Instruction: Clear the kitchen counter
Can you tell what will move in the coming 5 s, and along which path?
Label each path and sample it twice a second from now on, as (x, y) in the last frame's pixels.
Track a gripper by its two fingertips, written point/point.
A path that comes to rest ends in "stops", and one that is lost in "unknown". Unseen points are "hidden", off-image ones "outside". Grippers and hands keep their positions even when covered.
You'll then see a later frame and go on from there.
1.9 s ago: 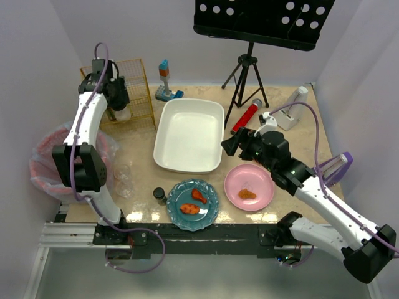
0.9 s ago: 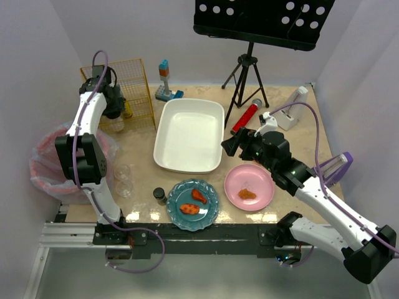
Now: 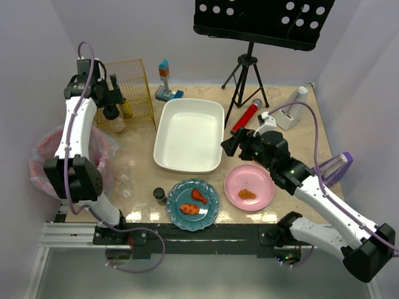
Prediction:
small black-capped spice shaker: (160, 196) (160, 196) (160, 196) (160, 196) (160, 196) (160, 196) (160, 196) (161, 191) (163, 164) (151, 120) (132, 100)
robot's left gripper: (95, 107)/(118, 102) (127, 119)/(150, 119) (134, 167)/(154, 166) (146, 174)/(164, 177) (148, 186)/(165, 188) (153, 192)/(167, 194) (153, 192)/(164, 193) (152, 191)/(161, 192) (155, 161)/(166, 163) (145, 116)/(156, 116) (125, 97)/(136, 95)

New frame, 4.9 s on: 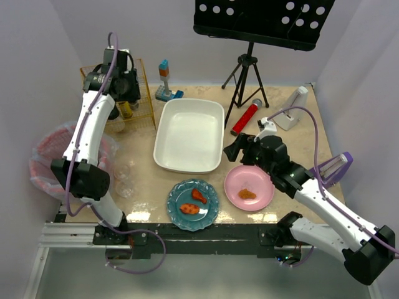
small black-capped spice shaker: (132, 100) (131, 101) (134, 105) (136, 110) stops
robot's left gripper: (127, 98)/(138, 97) (126, 97)/(136, 96) (131, 105)/(140, 104) (133, 109)/(142, 107) (130, 112)/(145, 110) (131, 101)/(148, 99) (133, 133)/(151, 130) (117, 130)/(136, 126) (110, 123)/(131, 119) (99, 111)/(121, 105) (102, 110)/(123, 105)
robot's right gripper: (225, 149)/(243, 150) (226, 152)/(244, 154) (226, 155)/(243, 156) (226, 155)/(243, 156) (226, 155)/(243, 157) (226, 155)/(243, 157) (223, 156)/(239, 158) (221, 158)/(237, 160) (191, 158)/(208, 155) (131, 166)/(148, 162) (119, 167)/(133, 164)

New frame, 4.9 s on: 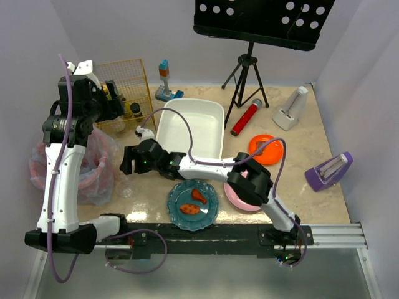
clear drinking glass: (122, 173) (122, 173) (122, 173) (131, 158) (172, 129) (190, 117) (185, 118) (188, 115) (187, 115) stops
robot's left gripper: (102, 110)/(123, 105) (104, 110)/(125, 106) (105, 111)/(126, 106) (105, 109)/(126, 105) (125, 101)/(141, 98) (156, 103)/(158, 102) (169, 110)/(168, 112) (171, 111)/(169, 113) (174, 115)/(170, 118) (178, 116)/(173, 119) (179, 116)/(176, 118)
robot's right gripper: (121, 168)/(136, 165) (122, 168)/(133, 166) (127, 167)/(129, 167) (134, 149)/(134, 149) (185, 127)/(185, 127) (202, 110)/(202, 110) (195, 112)/(195, 112) (199, 108)/(199, 108) (196, 109)/(197, 108) (194, 109)/(194, 109) (193, 109)/(193, 109)

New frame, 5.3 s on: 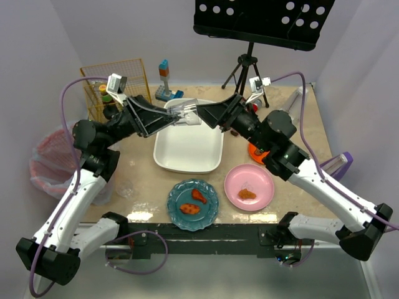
clear drinking glass: (185, 113) (178, 111) (170, 132) (170, 149) (169, 153) (169, 156) stops
robot's left gripper: (180, 114)/(177, 116) (165, 101)/(175, 101) (156, 139)/(168, 140) (161, 148)/(173, 150) (163, 147)/(174, 150) (163, 152)/(174, 155) (163, 153)/(176, 156) (161, 148)/(179, 153) (133, 117)/(153, 116) (128, 116)/(148, 114) (128, 115)/(148, 114)
robot's right gripper: (194, 106)/(201, 107) (239, 107)/(250, 113) (236, 120)/(249, 127) (235, 124)/(248, 130) (235, 124)/(248, 130) (233, 126)/(246, 132) (232, 126)/(246, 132) (234, 126)/(247, 132) (215, 133)/(229, 136) (130, 184)/(148, 179) (117, 189)/(137, 185)

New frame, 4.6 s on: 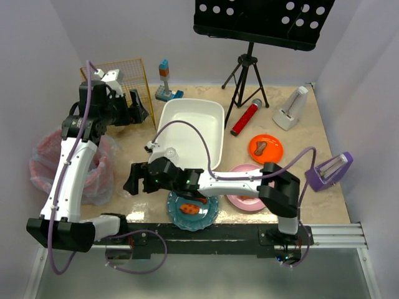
clear drinking glass: (125, 188) (125, 188) (125, 188) (137, 188) (178, 144) (196, 129) (201, 130) (201, 131) (201, 131) (202, 129) (197, 113)
robot's left gripper: (128, 116)/(148, 114) (128, 116)/(148, 114) (127, 116)/(147, 114) (128, 119)/(148, 117) (140, 110)/(157, 110) (171, 111)/(176, 116) (182, 118)/(182, 123) (190, 125)/(186, 133) (194, 127)/(191, 132) (195, 128)/(192, 132) (187, 105)/(190, 107)
robot's right gripper: (124, 187)/(143, 182) (116, 189)/(135, 185) (125, 189)/(135, 188) (142, 184)/(142, 184) (182, 140)/(182, 140) (207, 124)/(207, 124) (212, 124)/(212, 124) (211, 125)/(211, 125) (211, 126)/(211, 126) (210, 126)/(214, 124) (258, 124)/(264, 128)

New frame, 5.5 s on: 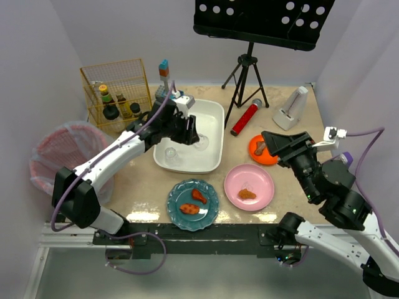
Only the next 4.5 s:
clear drinking glass: (198, 141) (190, 149) (190, 156) (190, 159) stops
robot's left gripper: (188, 136)/(198, 139) (182, 143)/(193, 148) (184, 151)/(194, 157) (184, 153)/(193, 159) (185, 153)/(194, 158) (184, 155)/(196, 163) (184, 146)/(200, 155) (149, 113)/(172, 115) (98, 140)/(123, 137) (99, 145)/(115, 143)
robot's right gripper: (261, 131)/(269, 136) (251, 134)/(260, 139) (250, 134)/(259, 140) (249, 135)/(259, 140) (242, 136)/(258, 144) (239, 136)/(256, 145) (239, 136)/(256, 145) (234, 136)/(252, 144) (228, 138)/(247, 144) (226, 138)/(245, 143)

